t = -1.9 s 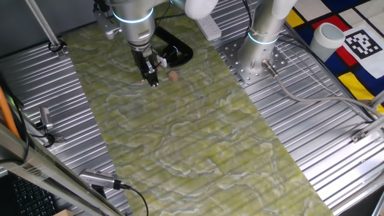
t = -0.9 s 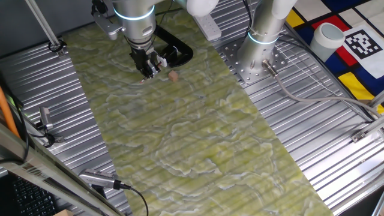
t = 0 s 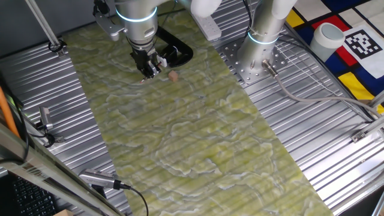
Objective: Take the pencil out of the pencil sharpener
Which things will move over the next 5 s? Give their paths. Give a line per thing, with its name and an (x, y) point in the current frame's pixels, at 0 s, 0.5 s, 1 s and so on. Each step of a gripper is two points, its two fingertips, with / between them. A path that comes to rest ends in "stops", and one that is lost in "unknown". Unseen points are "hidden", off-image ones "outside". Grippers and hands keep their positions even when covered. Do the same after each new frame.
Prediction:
gripper: (148, 78)/(148, 78) (148, 79)/(148, 79) (148, 79)/(148, 79) (148, 79)/(148, 79) (147, 76)/(147, 76) (144, 74)/(140, 72) (146, 74)/(142, 72) (147, 77)/(141, 72) (147, 77)/(143, 74) stops

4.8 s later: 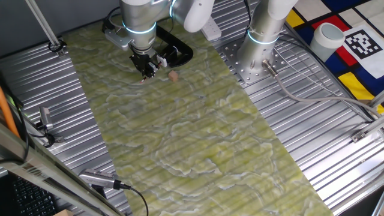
red pencil: (152, 71) (152, 71) (150, 72) (148, 73) (144, 75) (140, 77) (138, 80) (140, 87) (148, 98) stops
gripper: (148, 78)/(144, 76) (147, 78)/(146, 77) (145, 78)/(144, 77) (142, 80)/(141, 79) (139, 81)/(138, 80) (134, 85)/(133, 84) (130, 89)/(129, 89) (126, 93)/(124, 91) (132, 99)/(127, 94) (138, 95)/(137, 94) (147, 85)/(147, 85)

